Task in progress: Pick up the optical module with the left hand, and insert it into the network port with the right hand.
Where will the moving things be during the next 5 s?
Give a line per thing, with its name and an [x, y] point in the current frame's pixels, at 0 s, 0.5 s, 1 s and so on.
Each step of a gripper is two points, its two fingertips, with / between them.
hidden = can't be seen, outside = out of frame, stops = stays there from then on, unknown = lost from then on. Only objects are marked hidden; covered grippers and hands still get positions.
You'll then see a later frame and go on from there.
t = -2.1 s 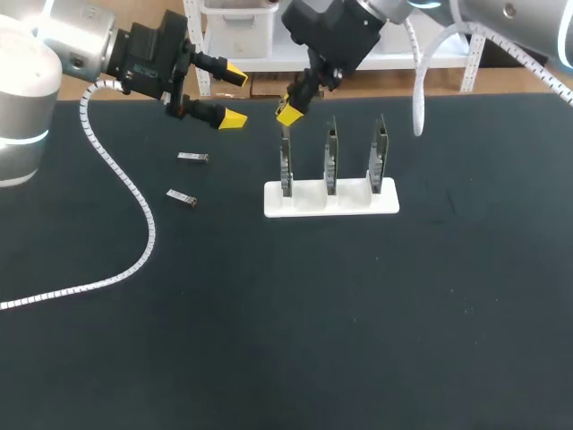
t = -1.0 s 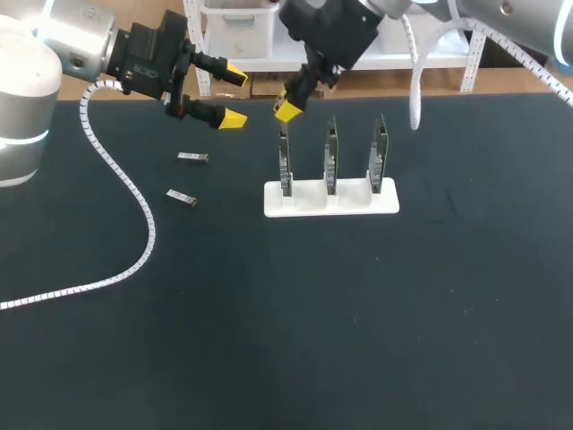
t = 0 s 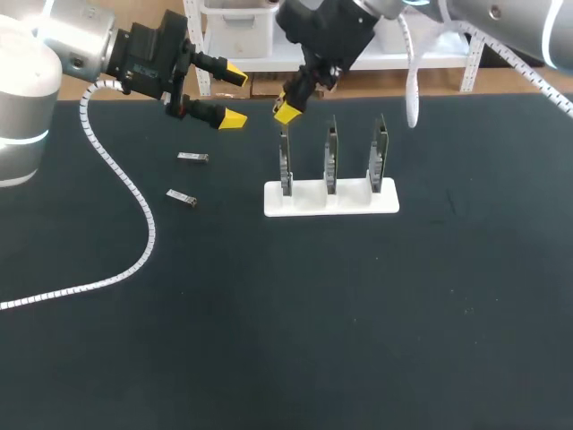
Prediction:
silver optical module: [282, 118] [283, 123] [283, 129] [284, 135] stops
robot's right gripper: [280, 118]/[279, 113] [280, 123]/[279, 118] [281, 131]/[278, 119] [280, 122]/[274, 90] [279, 117]/[277, 110] [277, 122]/[277, 122] [278, 124]/[278, 124] [275, 120]/[275, 120] [284, 110]/[284, 110] [319, 118]/[317, 95] [363, 131]/[359, 93]

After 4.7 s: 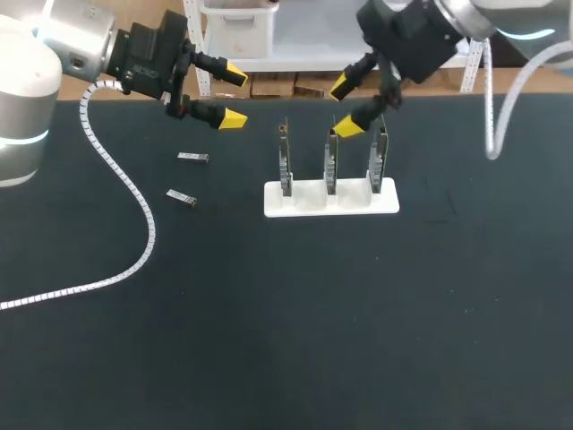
robot's left gripper: [244, 82]/[243, 119] [244, 82]/[243, 119] [244, 82]/[243, 119] [244, 82]/[243, 119] [244, 82]/[243, 119] [244, 82]/[243, 119] [244, 82]/[243, 119] [248, 81]/[246, 119] [204, 78]/[204, 116] [188, 117]/[187, 161] [174, 146]/[171, 187]
robot's right gripper: [340, 130]/[336, 97] [375, 131]/[367, 92] [370, 120]/[358, 85] [367, 119]/[354, 87] [373, 118]/[360, 85] [379, 128]/[370, 91] [386, 136]/[379, 97] stops

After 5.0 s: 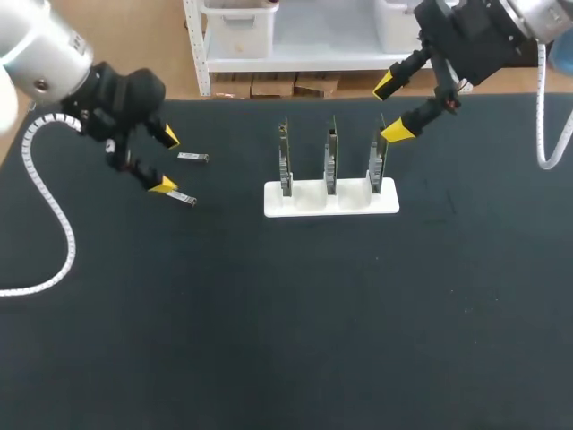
robot's left gripper: [174, 146]/[171, 187] [177, 144]/[173, 184] [168, 158]/[162, 198] [186, 184]/[164, 224] [198, 182]/[173, 219] [193, 181]/[170, 215] [192, 184]/[168, 218] [186, 184]/[163, 219] [184, 194]/[158, 229] [193, 189]/[167, 224] [194, 186]/[170, 219]

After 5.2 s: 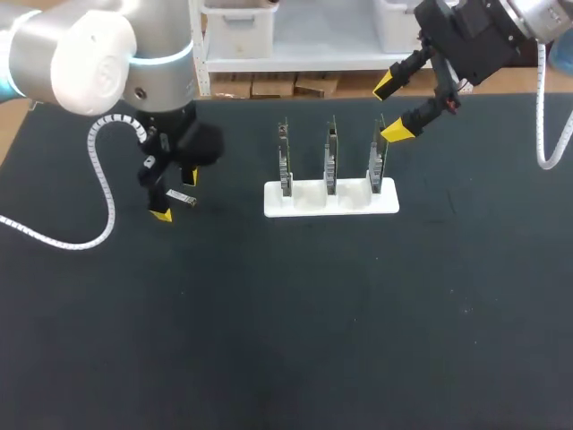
robot's left gripper: [190, 185]/[167, 217] [183, 191]/[169, 211] [181, 194]/[170, 209] [178, 198]/[177, 198] [184, 186]/[170, 205] [188, 180]/[167, 210] [183, 181]/[164, 211] [179, 182]/[161, 212] [179, 183]/[161, 213] [175, 186]/[163, 208] [171, 195]/[169, 199]

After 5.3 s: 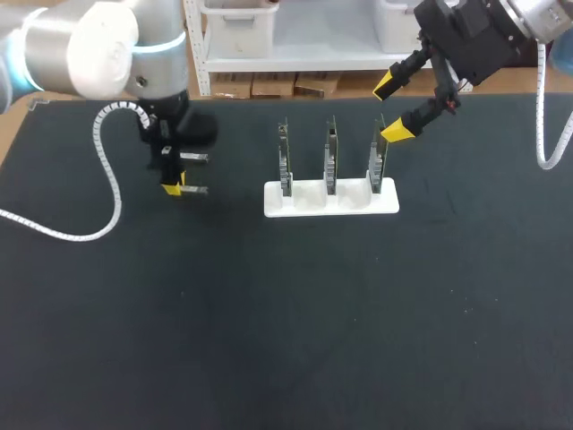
silver optical module: [192, 189] [190, 171] [187, 153] [186, 142] [197, 141] [228, 132] [264, 119] [300, 105] [328, 95] [338, 91] [337, 90]
robot's left gripper: [177, 189]/[175, 193] [188, 163]/[186, 167] [178, 146]/[176, 151] [173, 147]/[172, 153] [174, 147]/[172, 153] [214, 145]/[212, 150] [254, 139]/[252, 145] [298, 115]/[298, 121] [328, 116]/[328, 121] [334, 106]/[334, 111] [333, 104]/[333, 110]

